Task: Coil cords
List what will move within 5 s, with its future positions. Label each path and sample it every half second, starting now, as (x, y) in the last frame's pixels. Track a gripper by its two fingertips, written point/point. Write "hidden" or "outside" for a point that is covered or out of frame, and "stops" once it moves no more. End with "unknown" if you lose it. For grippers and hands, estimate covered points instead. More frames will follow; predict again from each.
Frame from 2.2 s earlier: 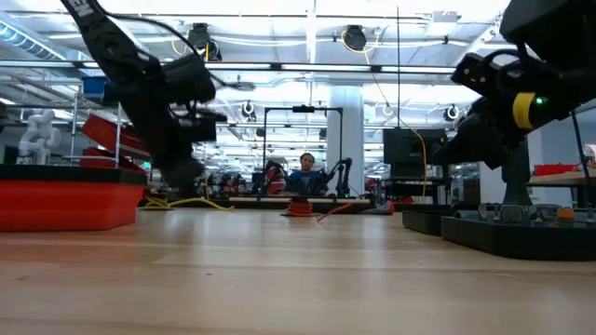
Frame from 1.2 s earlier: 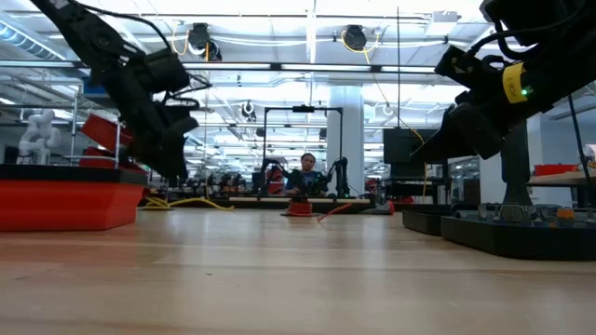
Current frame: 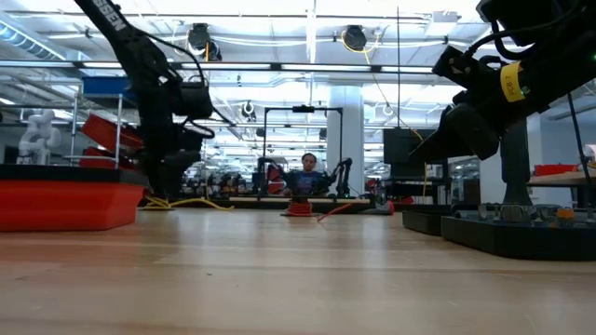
black spool: (156, 199) (210, 171) (263, 143) (303, 113) (322, 80) (342, 47) (335, 67) (319, 90) (315, 78) (310, 82) (324, 63)
yellow cord: (184, 202) (232, 195) (280, 189) (314, 180) (325, 169) (337, 157) (344, 152) (359, 142) (384, 144) (410, 156) (411, 152)
robot's left gripper: (162, 197)/(174, 201) (178, 205)/(183, 206) (230, 182)/(231, 181) (309, 90)/(309, 87) (326, 56)/(326, 53) (332, 43)/(332, 40) (331, 54)/(332, 51) (317, 64)/(317, 61) (302, 100)/(303, 100) (307, 77)/(308, 76) (318, 47)/(319, 45)
robot's right gripper: (412, 158)/(414, 155) (412, 158)/(414, 155) (390, 129)/(392, 128) (345, 53)/(346, 55) (338, 71)/(339, 73) (333, 86)/(334, 89) (328, 79)/(328, 79) (367, 106)/(367, 106) (371, 38)/(371, 38) (395, 98)/(396, 98) (383, 55)/(384, 58)

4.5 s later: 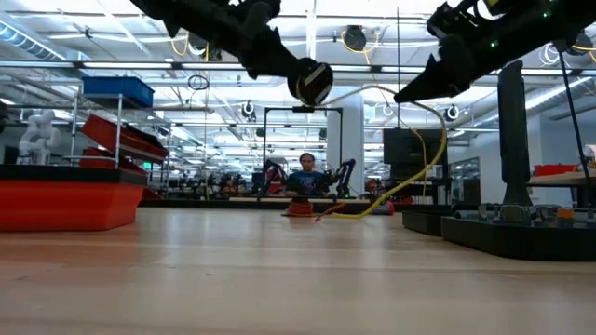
black spool: (310, 82) (324, 63) (339, 45) (347, 49) (350, 51) (352, 51) (353, 49) (352, 44) (352, 45) (362, 105) (375, 180)
yellow cord: (410, 156) (411, 152) (412, 148) (416, 147) (419, 147) (419, 147) (420, 147) (419, 146) (421, 145) (383, 165) (336, 189)
robot's left gripper: (307, 77)/(308, 76) (318, 47)/(319, 45) (329, 40)/(330, 37) (343, 44)/(344, 41) (347, 44)/(347, 40) (346, 48)/(347, 44) (347, 44)/(348, 40) (349, 36)/(350, 32) (349, 37)/(352, 29) (345, 55)/(351, 36) (336, 77)/(344, 61)
robot's right gripper: (395, 98)/(396, 98) (383, 55)/(384, 58) (369, 34)/(372, 37) (362, 44)/(365, 47) (364, 52)/(367, 52) (365, 59)/(371, 58) (362, 55)/(366, 55) (361, 48)/(365, 49) (362, 49)/(364, 49) (363, 54)/(365, 54) (376, 32)/(376, 32)

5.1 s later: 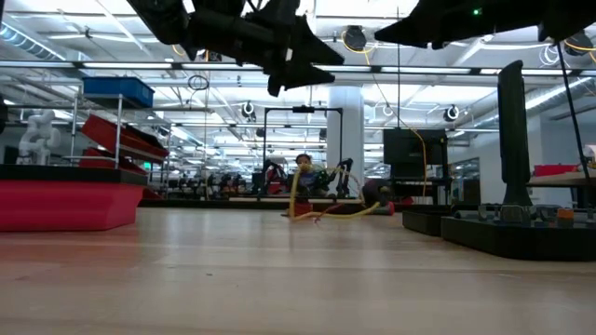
black spool: (377, 195) (380, 194) (382, 194) (386, 194) (391, 196) (395, 204) (381, 203) (377, 200) (374, 203) (381, 203) (383, 195)
yellow cord: (326, 194) (338, 208) (341, 211) (336, 211) (330, 193) (327, 120) (333, 93) (339, 77) (336, 76) (339, 78) (344, 69)
robot's left gripper: (336, 76)/(344, 60) (340, 139)/(352, 132) (374, 194)/(384, 186) (364, 217)/(375, 217) (364, 194)/(364, 194) (335, 49)/(335, 49) (350, 4)/(350, 4) outside outside outside outside
robot's right gripper: (376, 36)/(376, 36) (387, 87)/(388, 87) (400, 117)/(402, 116) (399, 116)/(401, 114) (408, 136)/(411, 134) (408, 159)/(408, 157) (388, 130)/(386, 130) (357, 155)/(355, 156) (360, 163)/(359, 163) (361, 156)/(358, 156) (355, 152)/(354, 152)

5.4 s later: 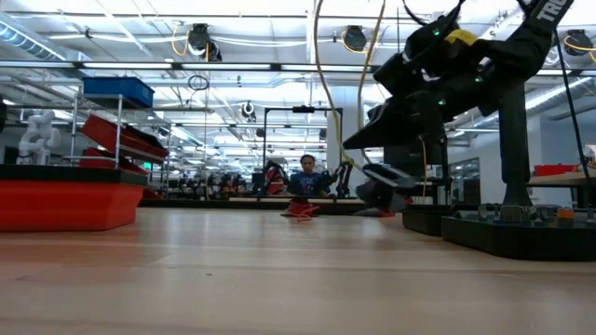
black spool: (385, 188) (390, 199) (379, 205) (369, 206) (369, 205) (370, 202) (360, 196) (354, 155) (370, 97) (383, 80) (391, 82)
yellow cord: (348, 62) (337, 84) (321, 96) (318, 92) (323, 87) (329, 81) (324, 82) (299, 93) (275, 112) (324, 127) (381, 133)
robot's left gripper: outside (342, 4)/(342, 4) (331, 8)/(331, 8) (332, 7)/(332, 7) outside outside outside (309, 45)/(311, 42) (311, 91)/(316, 88) (317, 89)/(320, 77) (311, 86)/(314, 75)
robot's right gripper: (346, 144)/(345, 144) (341, 152)/(341, 152) (354, 168)/(352, 167) (355, 163)/(352, 163) (347, 152)/(346, 152) (346, 150)/(344, 149) (343, 147)/(343, 147) (337, 100)/(337, 100) (366, 48)/(366, 48) (381, 31)/(381, 31) (390, 25)/(390, 25)

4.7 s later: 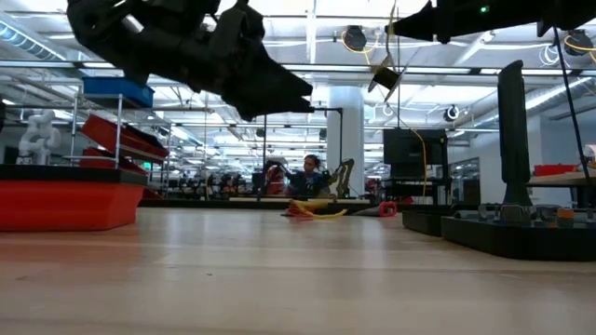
black spool: (387, 78) (393, 84) (398, 91) (397, 105) (393, 111) (395, 108) (378, 124) (355, 100) (357, 88) (356, 99) (346, 160)
yellow cord: (359, 135) (396, 131) (434, 127) (448, 128) (448, 130) (450, 131) (428, 161) (424, 172) (427, 166) (423, 170) (394, 193)
robot's left gripper: (309, 104)/(310, 92) (315, 75)/(320, 62) (345, 90)/(346, 71) (365, 113)/(373, 93) (377, 115)/(384, 98) (390, 91)/(390, 90) (383, 91)/(383, 90) (352, 85)/(352, 85) (356, 72)/(356, 72) stops
robot's right gripper: (386, 29)/(386, 29) (391, 10)/(391, 10) (384, 11)/(384, 11) (372, 35)/(372, 35) (370, 40)/(370, 40) (370, 39)/(370, 39) (378, 66)/(376, 68) (398, 86)/(395, 87) (385, 65)/(382, 67) (372, 69)/(371, 69) (370, 70)/(370, 70)

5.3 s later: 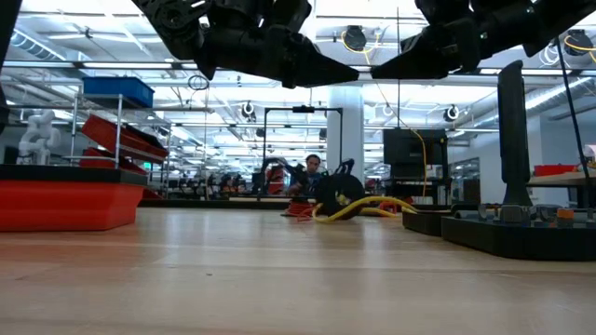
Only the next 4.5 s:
black spool: (340, 196) (340, 196) (340, 196) (343, 197) (346, 125) (339, 54) (331, 29) (330, 26) (331, 22) (331, 19)
yellow cord: (377, 207) (377, 207) (377, 207) (377, 207) (391, 194) (397, 170) (396, 158) stops
robot's left gripper: (358, 75)/(358, 74) (338, 129)/(338, 129) (338, 172)/(342, 172) (346, 187)/(349, 187) (352, 161)/(352, 161) (338, 6)/(338, 6) (327, 16)/(327, 16) (327, 19)/(327, 19) (325, 16)/(325, 16) (327, 9)/(327, 9)
robot's right gripper: (372, 73)/(372, 73) (390, 119)/(388, 119) (388, 122)/(386, 122) (388, 122)/(386, 122) (388, 119)/(386, 120) (384, 75)/(379, 79) (354, 96)/(354, 93) (353, 111)/(353, 109) (358, 110)/(358, 109) (358, 115)/(359, 114)

